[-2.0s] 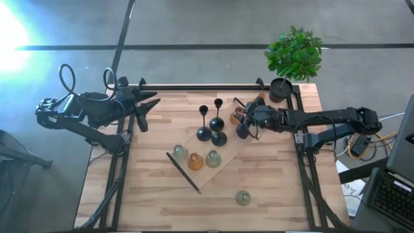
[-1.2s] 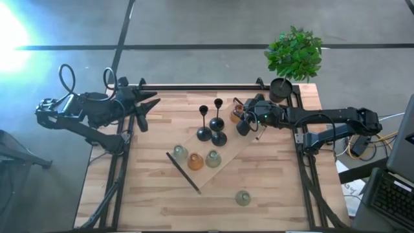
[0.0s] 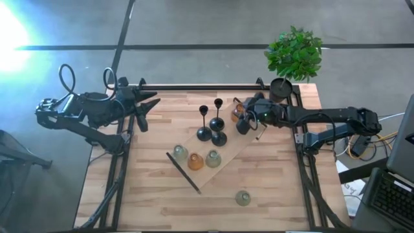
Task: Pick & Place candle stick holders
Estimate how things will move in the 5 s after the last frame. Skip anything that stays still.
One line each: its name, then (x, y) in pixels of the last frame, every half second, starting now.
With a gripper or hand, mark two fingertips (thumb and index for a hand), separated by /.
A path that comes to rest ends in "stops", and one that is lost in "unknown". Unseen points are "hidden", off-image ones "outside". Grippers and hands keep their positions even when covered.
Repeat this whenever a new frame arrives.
green glass candle holder: (243, 198) (243, 198) (243, 198) (243, 198) (243, 198) (243, 198) (243, 198) (243, 198) (245, 193) (249, 180) (254, 168)
human hand: outside (9, 155)/(14, 145) (27, 97)/(32, 89) (41, 18)/(44, 12) outside outside outside outside outside outside outside
robot's left gripper: (157, 93)/(160, 98) (157, 93)/(160, 98) (157, 93)/(160, 98) (163, 113)/(164, 119) (139, 121)/(139, 127) (149, 128)/(149, 133) (154, 134)/(154, 139) (162, 142)/(162, 147) (162, 147)/(161, 151) stops
robot's right gripper: (232, 112)/(237, 105) (236, 107)/(241, 98) (257, 148)/(257, 141) (264, 178)/(265, 172) (257, 190)/(259, 184) (256, 201)/(259, 196) (254, 209)/(257, 203) (247, 205)/(252, 196) (240, 204)/(245, 195) (238, 198)/(241, 193) (249, 178)/(252, 174)

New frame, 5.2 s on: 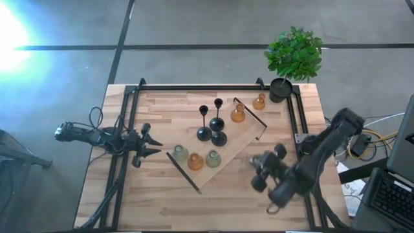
green glass candle holder: (256, 162) (252, 143) (246, 130) (243, 130) (241, 128) stops
robot's right gripper: (251, 162)/(254, 158) (254, 130)/(257, 126) (245, 128)/(248, 124) (240, 129)/(243, 124) (239, 126)/(242, 122) (239, 124)/(242, 120) (238, 125)/(243, 118) (236, 121)/(242, 112) (270, 113)/(277, 106) (278, 113)/(284, 110) (280, 113)/(283, 112)

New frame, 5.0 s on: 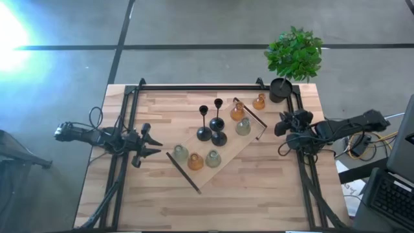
robot's right gripper: (280, 113)/(283, 112) (282, 110)/(282, 110) (276, 109)/(276, 109) (269, 103)/(269, 103) (270, 101)/(270, 101) (266, 106)/(266, 106) (266, 98)/(266, 98) (266, 91)/(266, 91) (270, 98)/(270, 98) (267, 100)/(267, 100) (264, 97)/(266, 99)

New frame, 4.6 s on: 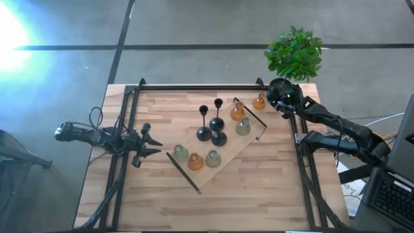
robot's right gripper: (267, 100)/(267, 100) (263, 97)/(265, 100) (261, 98)/(265, 103) (259, 96)/(262, 101) (262, 95)/(264, 98) (263, 98)/(266, 102) (263, 99)/(267, 104) (263, 100)/(266, 104) (265, 102)/(267, 104) (267, 105)/(269, 107) (269, 106)/(269, 106)

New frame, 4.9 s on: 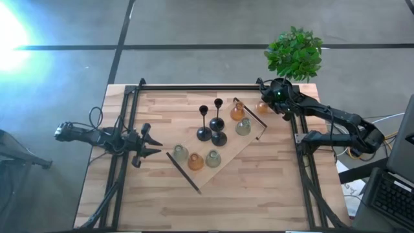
amber glass candle holder: (263, 106) (266, 102) (268, 94) (268, 101) (266, 119) (265, 138) (274, 156) (268, 165) (264, 169) (262, 172) (261, 174)
robot's right gripper: (268, 105)/(268, 106) (271, 103)/(272, 103) (274, 97)/(274, 97) (276, 89)/(276, 90) (281, 92)/(281, 92) (277, 128)/(276, 127) (284, 152)/(284, 151) (274, 161)/(274, 161) (268, 165)/(268, 164) (265, 166)/(266, 166) (265, 170)/(266, 169)

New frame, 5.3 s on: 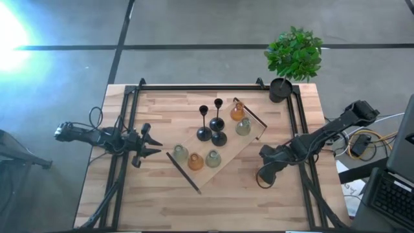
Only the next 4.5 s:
human hand: outside outside outside outside outside (52, 53)/(57, 55) (50, 79)/(55, 81) outside outside (5, 69)/(12, 67)
robot's right gripper: (264, 171)/(265, 170) (264, 172)/(266, 169) (263, 172)/(267, 167) (268, 156)/(270, 152) (285, 172)/(286, 168) (276, 176)/(277, 171) (272, 181)/(272, 173) (267, 180)/(268, 170) (261, 180)/(262, 170) (259, 173)/(260, 166)

